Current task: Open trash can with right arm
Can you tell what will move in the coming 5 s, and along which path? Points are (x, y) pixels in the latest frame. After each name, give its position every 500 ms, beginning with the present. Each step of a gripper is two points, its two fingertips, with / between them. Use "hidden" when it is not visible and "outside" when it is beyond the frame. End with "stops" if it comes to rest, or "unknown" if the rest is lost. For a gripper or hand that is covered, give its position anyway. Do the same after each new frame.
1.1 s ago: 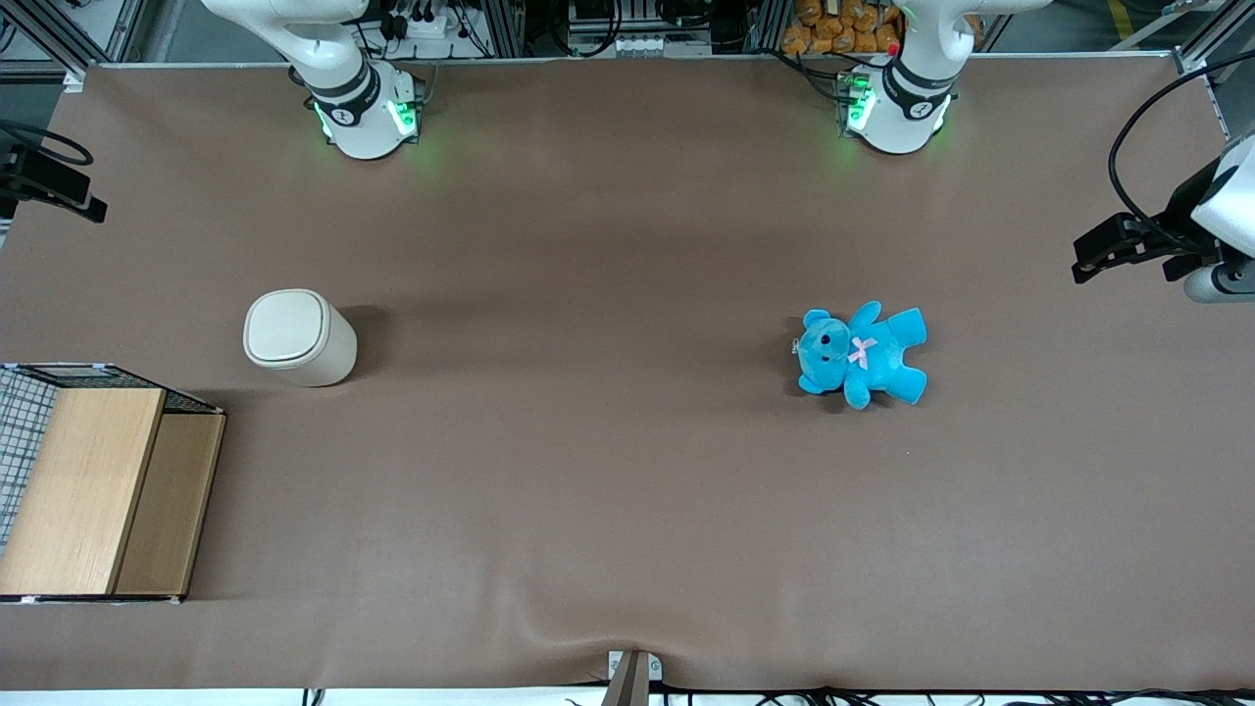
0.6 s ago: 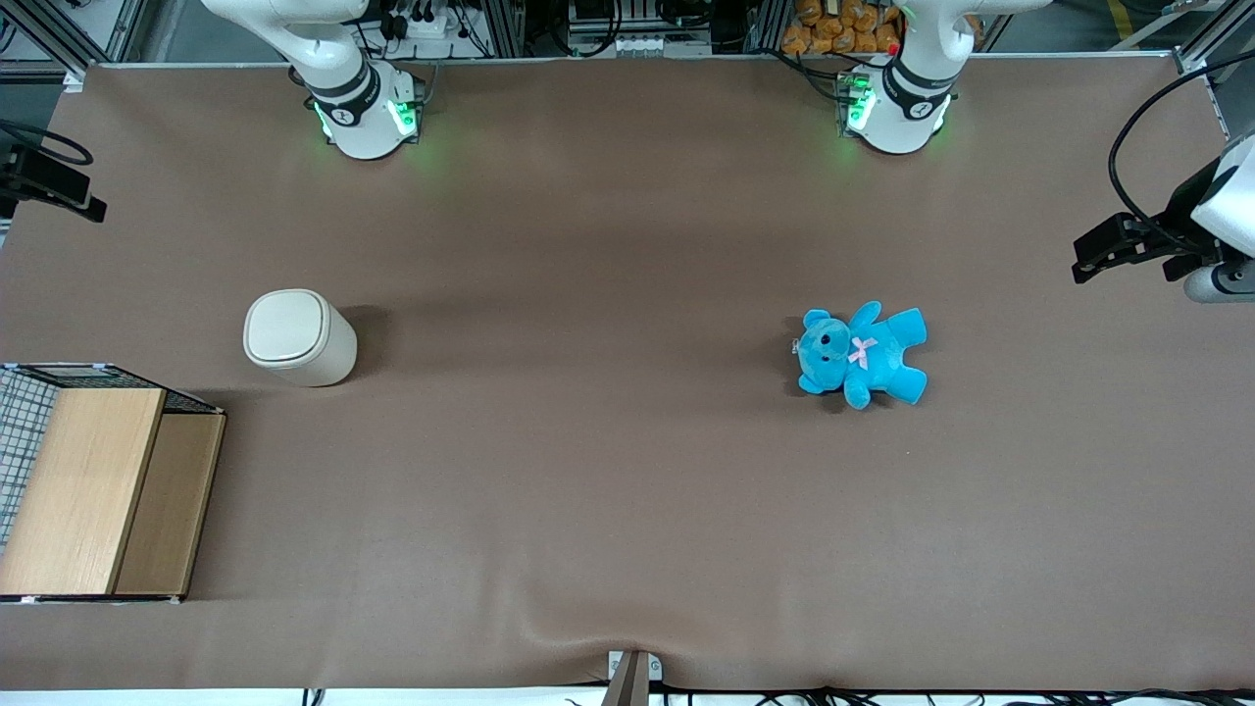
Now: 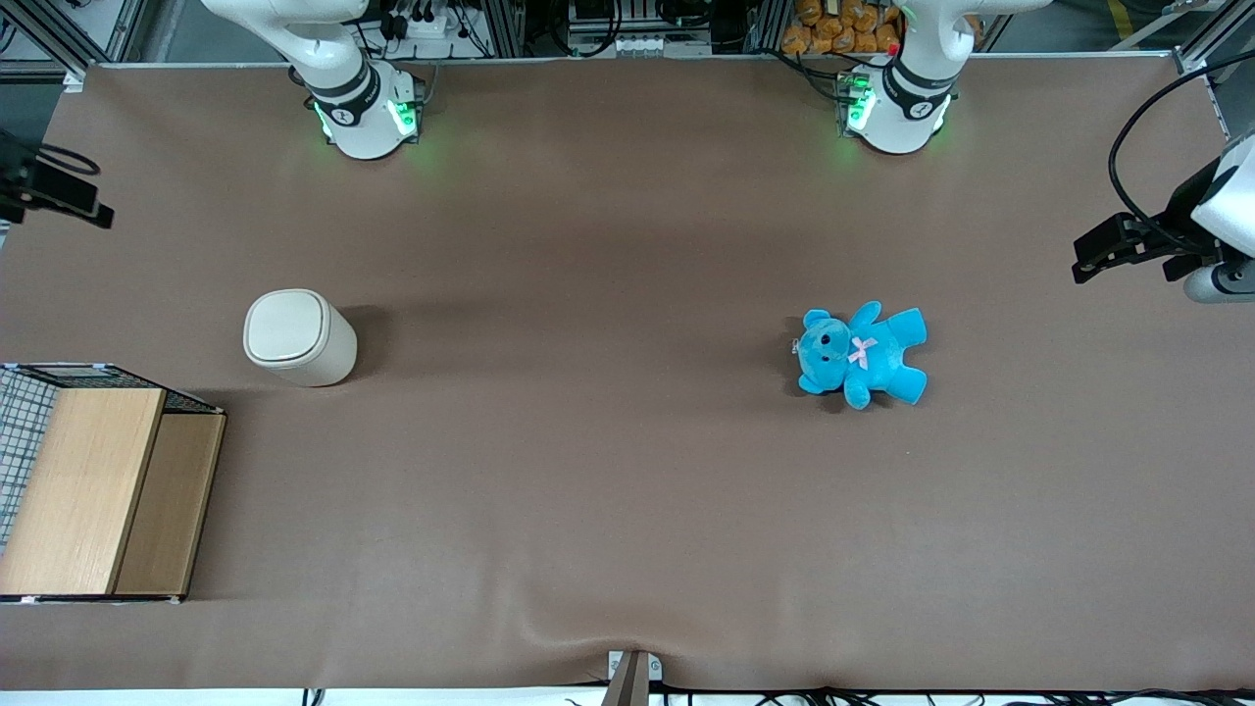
gripper: (27, 216)/(108, 220) (118, 262)/(186, 265) (190, 288)/(227, 291) (242, 305)/(243, 305) (262, 320)/(262, 320) (268, 320)/(269, 320) (269, 320)/(269, 320) (251, 308)/(252, 308) (173, 302)/(208, 302) (77, 248)/(155, 249) (26, 193)/(107, 200)

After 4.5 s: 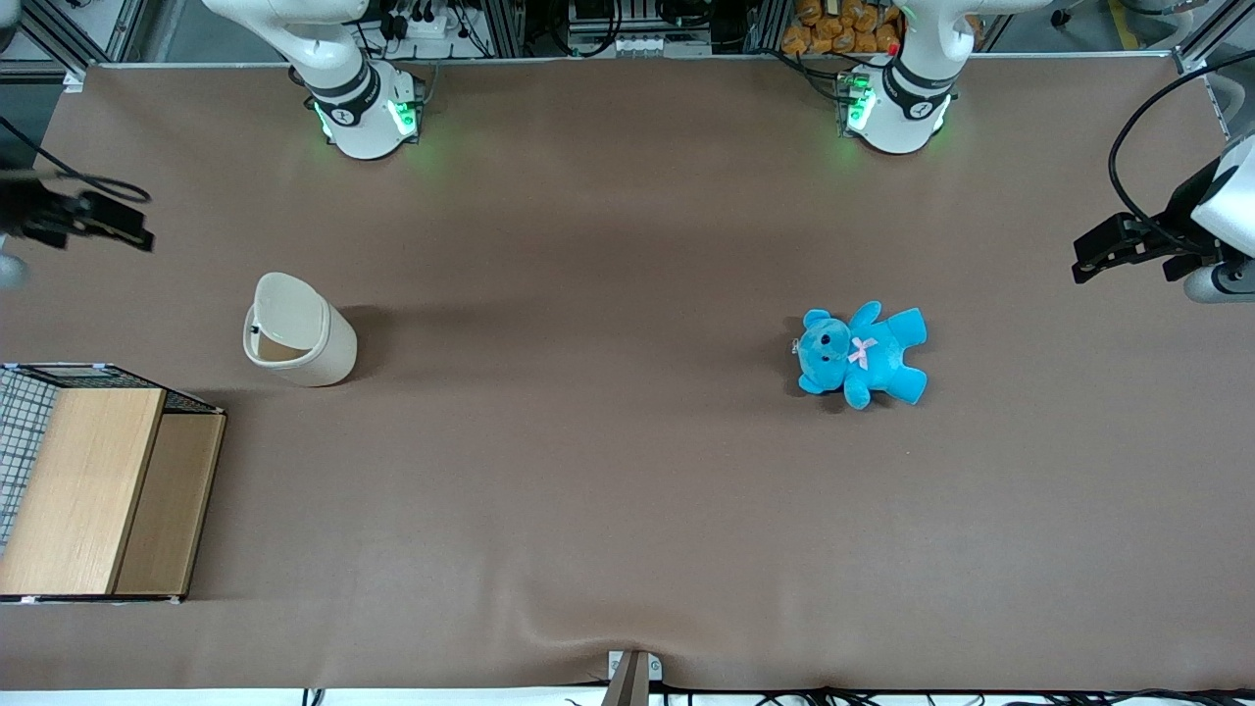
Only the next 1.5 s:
gripper: (70, 242)/(149, 244) (23, 191)/(105, 198) (6, 183)/(90, 192) (5, 183)/(89, 192)

